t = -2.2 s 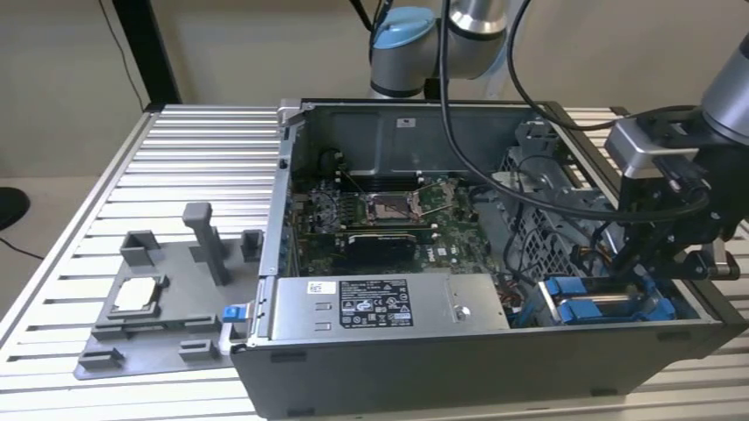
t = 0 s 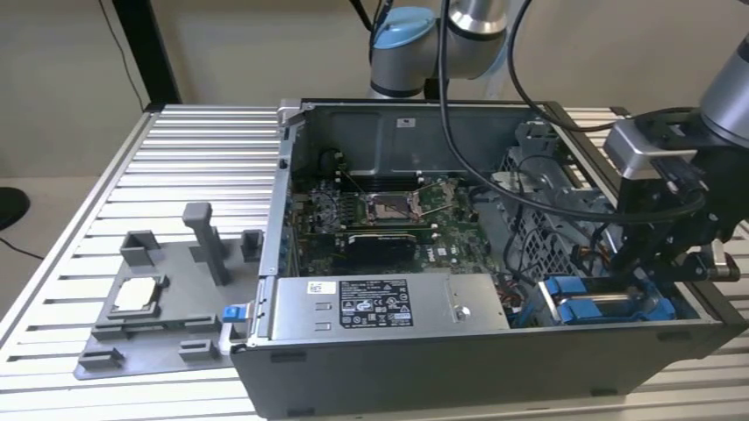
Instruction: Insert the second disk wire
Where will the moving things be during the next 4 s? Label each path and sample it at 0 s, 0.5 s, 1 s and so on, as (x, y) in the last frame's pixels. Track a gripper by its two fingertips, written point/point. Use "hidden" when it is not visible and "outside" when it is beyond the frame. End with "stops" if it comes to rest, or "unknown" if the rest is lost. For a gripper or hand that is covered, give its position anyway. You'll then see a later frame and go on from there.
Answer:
gripper: (609, 233)/(651, 302) (615, 225)/(659, 295) (619, 219)/(665, 288) (623, 213)/(670, 283) (623, 213)/(670, 283) (625, 211)/(672, 280) (629, 209)/(675, 277) (631, 207)/(676, 274) (632, 204)/(676, 270)

